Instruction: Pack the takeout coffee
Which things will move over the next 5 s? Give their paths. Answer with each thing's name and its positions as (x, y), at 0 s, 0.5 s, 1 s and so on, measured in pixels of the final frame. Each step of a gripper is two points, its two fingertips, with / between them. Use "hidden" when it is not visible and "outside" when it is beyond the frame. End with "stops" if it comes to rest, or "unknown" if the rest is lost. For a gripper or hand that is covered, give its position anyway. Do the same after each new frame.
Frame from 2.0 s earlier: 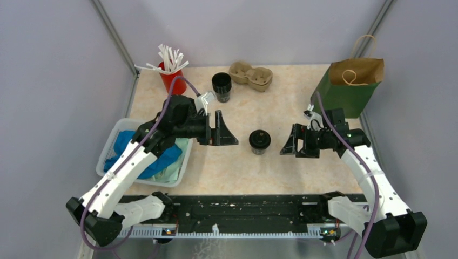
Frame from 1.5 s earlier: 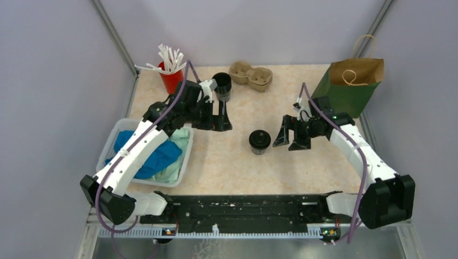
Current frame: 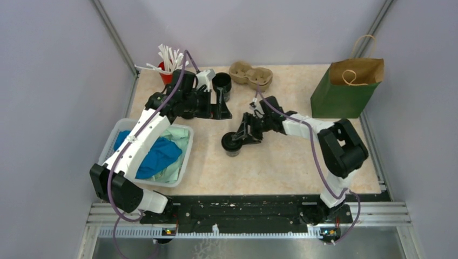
black lidded coffee cup: (232, 144) (216, 142) stops
cardboard cup carrier: (250, 75) (250, 75) (250, 75) (250, 75) (250, 75) (250, 75) (251, 75) (253, 74) (262, 51) (264, 74) (351, 41)
cardboard cup carrier: (251, 77) (251, 77) (251, 77) (251, 77) (251, 77) (251, 77) (251, 77) (253, 79) (266, 81) stops
robot's left gripper: (214, 114)/(231, 115) (200, 103)/(219, 106) (195, 97)/(216, 100) (196, 88)/(217, 93) (197, 87)/(217, 93) (198, 87)/(218, 94) (199, 88)/(219, 94) (198, 88)/(218, 94) (200, 88)/(221, 92) (208, 92)/(223, 90) (211, 93)/(225, 92)
robot's right gripper: (234, 140)/(241, 144) (215, 138)/(226, 142) (234, 112)/(248, 115) (268, 70)/(279, 75) (268, 77)/(274, 80) (268, 76)/(270, 78) (266, 78)/(267, 79) (269, 74)/(269, 74) (286, 45)/(286, 45) (288, 71)/(288, 71) (368, 36)/(368, 36)

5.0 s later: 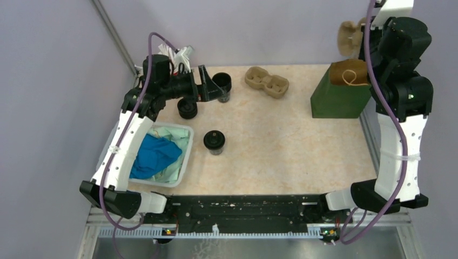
cardboard cup carrier: (357, 39) (379, 60) (375, 54) hidden (317, 95) (297, 106) (282, 115) (281, 114) (281, 112) (281, 119) (283, 128)
green paper bag: (347, 88) (347, 88) (347, 88) (342, 92) (330, 102) (298, 118) (277, 126) stops
robot's left gripper: (211, 94)/(226, 93) (225, 108)/(242, 120) (216, 104)/(235, 117) (215, 103)/(234, 117) (217, 102)/(236, 115) (219, 99)/(238, 113) (229, 96)/(246, 103) (240, 108)/(250, 108) (249, 111)/(254, 111) stops
robot's right gripper: (372, 35)/(372, 35) (382, 56)/(382, 56) (372, 48)/(372, 48) (356, 59)/(356, 59) (335, 76)/(335, 76) (307, 93)/(307, 93) (298, 105)/(298, 105) (303, 105)/(303, 105) (298, 103)/(298, 103) (297, 110)/(297, 110) (296, 111)/(305, 117)

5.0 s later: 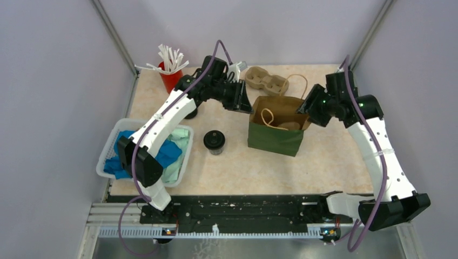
green paper bag: (278, 125) (282, 125) (281, 125) (281, 116) stops
robot's left gripper: (249, 111)/(253, 111) (247, 108)/(256, 108) (253, 108)/(258, 108) (254, 100)/(254, 100) (246, 93)/(256, 95) (235, 94)/(251, 97) (219, 103)/(236, 103) (192, 101)/(212, 97) (161, 109)/(182, 99) (152, 101)/(176, 95) (150, 96)/(175, 91)
robot's right gripper: (297, 111)/(307, 118) (309, 105)/(327, 112) (310, 118)/(316, 120) (311, 108)/(311, 108) (303, 107)/(316, 111) (298, 111)/(322, 117) (286, 96)/(308, 98) (227, 105)/(245, 94) (215, 122)/(232, 112) (219, 130)/(236, 121) (207, 144)/(224, 133)

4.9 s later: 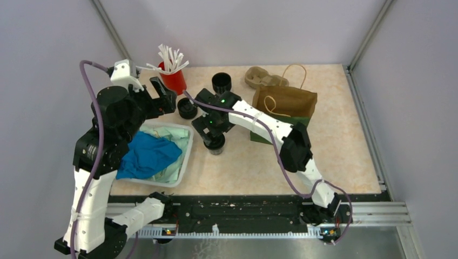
black lidded coffee cup: (215, 142) (215, 142) (215, 142) (215, 143) (216, 143) (214, 128) (284, 79) (325, 96) (338, 111) (333, 109) (331, 100)
green paper bag: (282, 117) (282, 117) (282, 117) (282, 117) (282, 117) (282, 117) (282, 117) (282, 117) (282, 117) (276, 119) (264, 123)
robot's left gripper: (150, 96)/(175, 91) (150, 95)/(176, 92) (150, 95)/(176, 92) (150, 95)/(176, 92) (150, 95)/(176, 92) (150, 95)/(176, 91) (184, 89)/(203, 83) (247, 101)/(261, 95) (256, 98)/(266, 97) (258, 100)/(258, 100) (237, 110)/(237, 110)
robot's right gripper: (208, 143)/(225, 132) (209, 144)/(224, 133) (207, 144)/(221, 134) (207, 146)/(220, 136) (209, 145)/(220, 136) (207, 135)/(219, 125) (277, 81)/(296, 73) (345, 106)/(364, 101) (342, 117)/(361, 110) (326, 125)/(344, 113) (326, 112)/(346, 100)

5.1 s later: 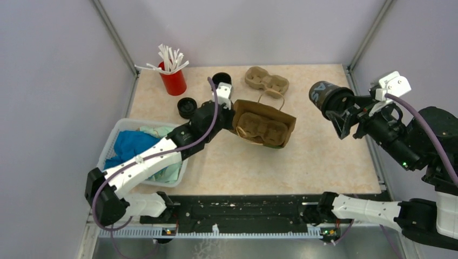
black lidded coffee cup: (331, 99) (328, 94) (304, 106) (263, 135) hidden hidden hidden hidden hidden hidden hidden
cardboard cup carrier: (262, 129) (252, 132) (248, 127) (243, 131) hidden hidden hidden hidden hidden hidden hidden
green paper bag: (263, 124) (251, 134) (247, 130) (244, 128) (242, 132) (240, 135) (240, 135) (241, 134) (240, 134) (241, 133) (242, 132)
robot's left gripper: (235, 111)/(235, 111) (224, 113)/(224, 113) (219, 111)/(219, 111) (214, 121)/(214, 121) (214, 121)/(214, 121) (213, 125)/(213, 125) (213, 129)/(213, 129) (214, 129)/(214, 129) (214, 132)/(214, 132) stops
robot's right gripper: (328, 108)/(349, 97) (322, 103)/(344, 94) (302, 116)/(319, 102) (265, 143)/(274, 126) (248, 139)/(255, 122) (245, 145)/(247, 128) (249, 148)/(250, 131) (252, 147)/(253, 131) (254, 142)/(255, 126) stops

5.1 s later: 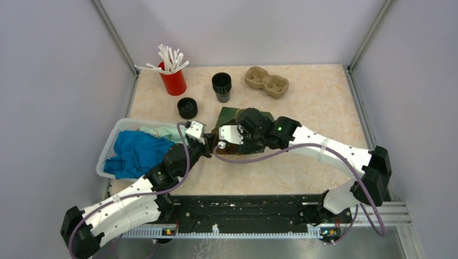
green paper bag: (243, 131) (243, 130) (242, 130) (242, 129) (242, 127) (241, 125) (240, 124) (239, 125) (238, 128) (234, 132) (231, 135)
robot's left gripper: (215, 133)/(215, 133) (216, 134)/(216, 134) (217, 135)/(217, 135) (215, 127)/(215, 127) (215, 130)/(215, 130) (216, 131)/(216, 131) (216, 131)/(216, 131) (216, 129)/(216, 129) (216, 128)/(216, 128) (203, 128)/(206, 128) (184, 124)/(192, 123)
robot's right gripper: (252, 143)/(252, 127) (253, 139)/(251, 124) (256, 133)/(254, 118) (253, 133)/(250, 118) (253, 127)/(250, 113) (250, 124)/(248, 110) (246, 124)/(244, 110) (246, 132)/(244, 118) (247, 147)/(246, 133) (241, 149)/(241, 135) (238, 149)/(238, 135)

